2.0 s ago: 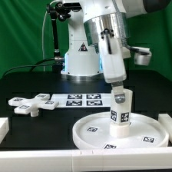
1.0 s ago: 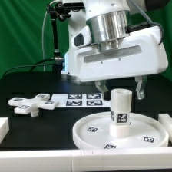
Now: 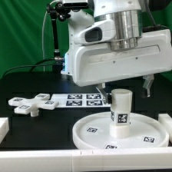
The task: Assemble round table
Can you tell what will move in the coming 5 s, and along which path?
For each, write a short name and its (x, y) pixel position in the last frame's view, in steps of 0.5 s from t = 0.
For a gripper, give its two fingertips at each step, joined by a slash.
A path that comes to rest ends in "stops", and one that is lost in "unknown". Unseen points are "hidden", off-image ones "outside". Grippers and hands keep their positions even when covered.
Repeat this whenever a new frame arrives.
gripper: (111, 103)/(142, 97) (114, 104)/(138, 97) (118, 105)/(131, 97) (123, 106)/(123, 98) (125, 107)/(119, 100) (123, 107)/(119, 101) (117, 107)/(124, 101) (114, 106)/(127, 102) (111, 105)/(130, 103) (110, 104)/(130, 105) (113, 103)/(129, 106)

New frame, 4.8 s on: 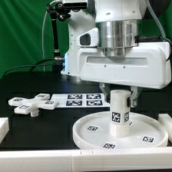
gripper: (112, 103)/(130, 106) (115, 103)/(128, 107) (119, 102)/(124, 107) (123, 102)/(120, 108) (121, 102)/(122, 109) (117, 103)/(128, 108) (111, 103)/(139, 105) (108, 105)/(139, 104) (108, 107)/(138, 102) (109, 108)/(134, 100) (122, 110)/(131, 99)

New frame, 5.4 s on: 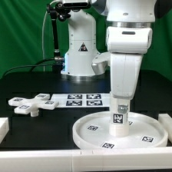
gripper: (123, 111)/(124, 100) (127, 111)/(118, 100) (124, 109)/(117, 102) (123, 109)/(117, 102) (116, 109)/(121, 103) (114, 107)/(127, 103) (112, 106)/(130, 104) (110, 105)/(130, 105) (109, 103)/(135, 107) (110, 101)/(140, 105) (106, 93)/(137, 93)

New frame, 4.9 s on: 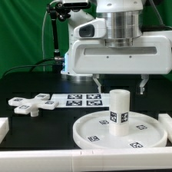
gripper: (106, 92)/(136, 93) (97, 90)/(127, 89) (72, 87)/(101, 84) (40, 88)/(68, 84) (30, 90)/(57, 86) (18, 94)/(44, 90) (17, 96)/(43, 92) (18, 100)/(43, 96) (19, 102)/(44, 97) (19, 102)/(44, 98) (20, 104)/(45, 99)

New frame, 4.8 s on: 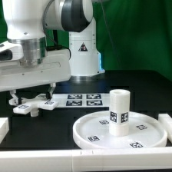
white cross-shaped table base: (34, 104) (34, 104) (34, 104) (38, 102) (67, 88) (93, 75) (104, 66) (108, 66) (120, 73) (120, 77) (120, 82)
gripper: (20, 103)/(45, 99) (21, 105)/(45, 101) (23, 106)/(44, 102) (26, 105)/(43, 102) (56, 91)/(73, 88) (83, 76)/(102, 74) (93, 66)/(114, 63) (97, 67)/(118, 65) (108, 73)/(130, 71) (108, 78)/(129, 76) (108, 80)/(129, 77)

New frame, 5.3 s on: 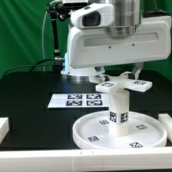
white cylindrical table leg: (119, 109) (118, 109) (117, 110) (116, 110) (116, 111) (117, 111) (119, 111) stops
white round tabletop: (120, 131) (118, 132) (118, 132) (117, 133) (116, 134) (118, 134) (120, 134) stops
white cross-shaped table base: (120, 85) (119, 87) (119, 88) (118, 88) (117, 88) (118, 88) (120, 89) stops
gripper: (108, 85)/(129, 83) (108, 89)/(129, 86) (107, 89)/(128, 87) (106, 89)/(127, 87) (105, 89)/(127, 89) (109, 88)/(128, 91) (116, 87)/(127, 92) (121, 87)/(121, 93) (125, 87)/(118, 94) (128, 78)/(122, 86) (127, 79)/(124, 87)

